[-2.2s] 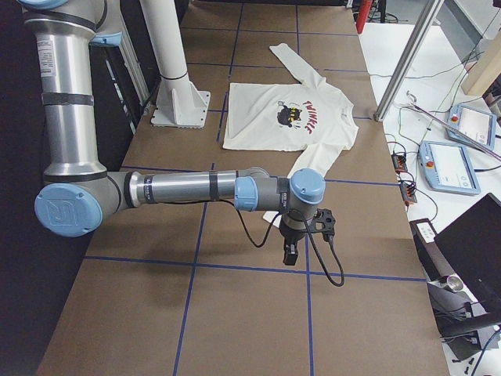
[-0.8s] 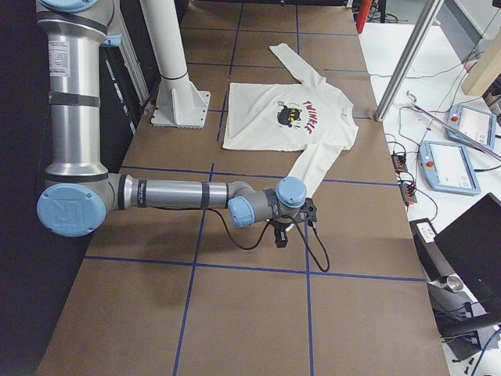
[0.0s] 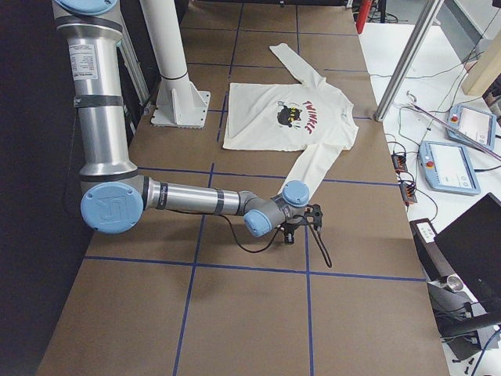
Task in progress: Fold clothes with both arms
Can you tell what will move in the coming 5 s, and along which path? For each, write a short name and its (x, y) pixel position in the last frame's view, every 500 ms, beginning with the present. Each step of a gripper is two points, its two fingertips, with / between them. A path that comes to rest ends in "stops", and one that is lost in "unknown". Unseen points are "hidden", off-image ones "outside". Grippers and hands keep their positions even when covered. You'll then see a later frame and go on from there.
robot's right gripper: (287, 224)/(288, 243) (285, 224)/(285, 228) (287, 178)/(287, 178) (288, 174)/(288, 176) (293, 208)/(292, 217) (295, 222)/(292, 234) (293, 225)/(291, 235) (290, 224)/(288, 233) (284, 224)/(284, 224) (296, 168)/(296, 169) (309, 103)/(309, 103)

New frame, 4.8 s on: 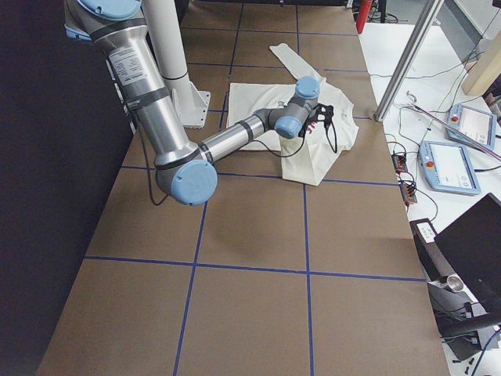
robot's left gripper: (287, 3)/(282, 8) (286, 4)/(281, 8) (285, 5)/(280, 9) (283, 17)/(278, 20) (288, 32)/(286, 38) (288, 39)/(287, 45) (287, 43)/(286, 47) (286, 46)/(285, 46) (287, 42)/(287, 42) (294, 73)/(294, 73) (297, 118)/(297, 118)
robot's right gripper: (303, 132)/(303, 133) (308, 78)/(308, 78) (294, 66)/(294, 72) (305, 63)/(302, 78) (316, 97)/(313, 115) (315, 105)/(312, 123) (314, 103)/(311, 121) (312, 101)/(310, 119) (311, 107)/(308, 126) (314, 127)/(313, 149) (314, 136)/(313, 158)

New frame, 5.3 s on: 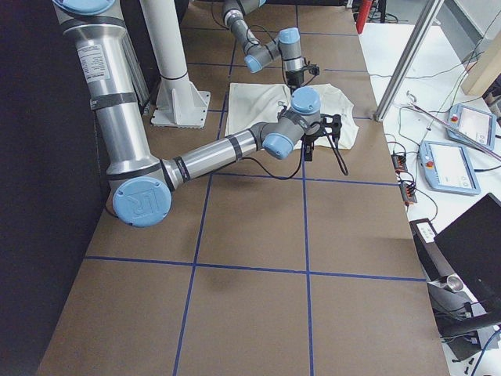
robot's left gripper: (298, 112)/(302, 115) (290, 76)/(292, 77) (280, 58)/(281, 60) (280, 58)/(281, 61) (279, 58)/(281, 61) (279, 58)/(281, 61) (279, 57)/(281, 61) (279, 57)/(281, 61) (279, 57)/(281, 60) (276, 56)/(278, 60) (246, 70)/(250, 75)
robot's right gripper: (312, 136)/(310, 158) (282, 125)/(277, 143) (240, 120)/(232, 134) (230, 128)/(222, 139) (235, 134)/(226, 145) (236, 135)/(226, 146) (235, 137)/(226, 148) (235, 141)/(227, 150) (233, 146)/(230, 150) (232, 142)/(231, 143) (233, 139)/(232, 139)

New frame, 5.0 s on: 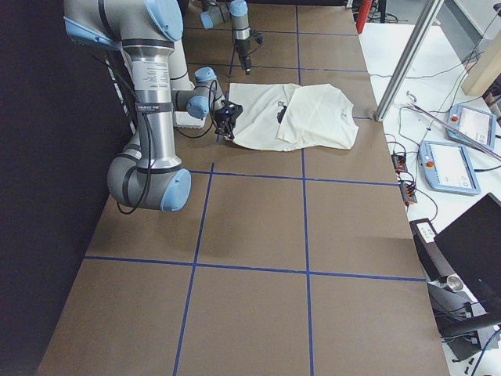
white long-sleeved shirt: (291, 117) (292, 117) (292, 117) (292, 117) (292, 117) (292, 116) (289, 116) (285, 116) (290, 117) (299, 117) (304, 117)
robot's left gripper: (245, 71)/(248, 76) (229, 78)/(233, 84) (228, 81)/(231, 86) (229, 83)/(231, 88) (232, 85)/(232, 86) (234, 83)/(234, 83) (234, 73)/(234, 73) (227, 58)/(228, 59) (272, 64)/(272, 64) (305, 70)/(305, 71) (318, 77)/(318, 77)
robot's right gripper: (233, 139)/(233, 139) (234, 139)/(234, 139) (234, 139)/(234, 139) (234, 139)/(234, 140) (235, 139)/(234, 139) (235, 139)/(234, 139) (232, 132)/(232, 132) (227, 121)/(226, 121) (277, 123)/(276, 124) (314, 136)/(314, 137) (331, 144)/(331, 145)

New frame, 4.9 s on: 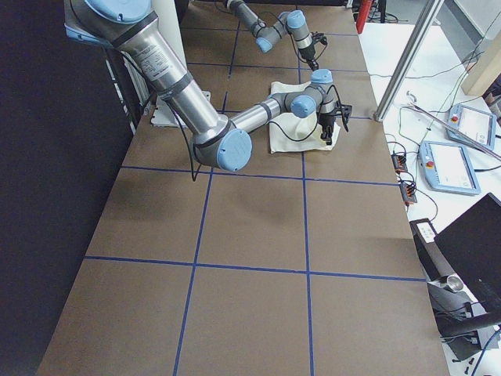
white long-sleeved shirt: (304, 117) (304, 117) (305, 117) (305, 117) (299, 120) (287, 125) (275, 130) (265, 132) (256, 134) (247, 136) (247, 136)
robot's left gripper: (316, 76)/(316, 76) (318, 70)/(321, 72) (312, 62)/(314, 65) (312, 61)/(314, 64) (311, 61)/(314, 64) (312, 61)/(314, 64) (309, 61)/(312, 64) (293, 60)/(295, 62) (264, 79)/(266, 81) (258, 90)/(261, 93) (263, 94)/(265, 97)
robot's right gripper: (329, 144)/(329, 145) (330, 135)/(328, 141) (297, 133)/(290, 148) (283, 141)/(274, 154) (280, 148)/(275, 154) (276, 147)/(276, 147) (239, 131)/(239, 131) (199, 122)/(198, 124) (224, 116)/(215, 130) (248, 123)/(237, 138) (250, 125)/(240, 140)

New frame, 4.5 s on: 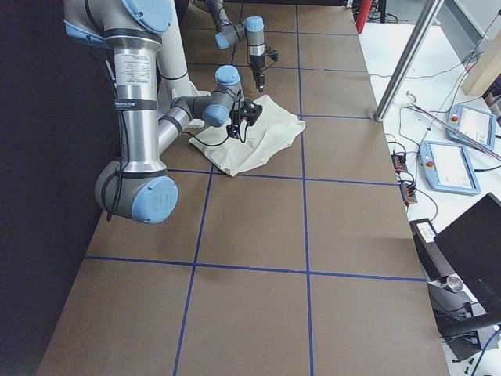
white long-sleeved shirt: (247, 136) (247, 136) (249, 135) (265, 127) (281, 118) (291, 113) stops
robot's left gripper: (258, 89)/(261, 93) (262, 94)/(265, 97) (266, 96)/(267, 98) (288, 83)/(288, 83) (326, 80)/(326, 80) (320, 71)/(323, 72) (313, 66)/(315, 67) stops
robot's right gripper: (248, 123)/(237, 138) (250, 125)/(240, 140) (251, 126)/(240, 141) (252, 126)/(241, 141) (256, 118)/(246, 133) (262, 112)/(252, 126) (264, 111)/(253, 124) (261, 108)/(251, 120) (255, 114)/(245, 125) (252, 120)/(243, 131) (250, 124)/(244, 131)

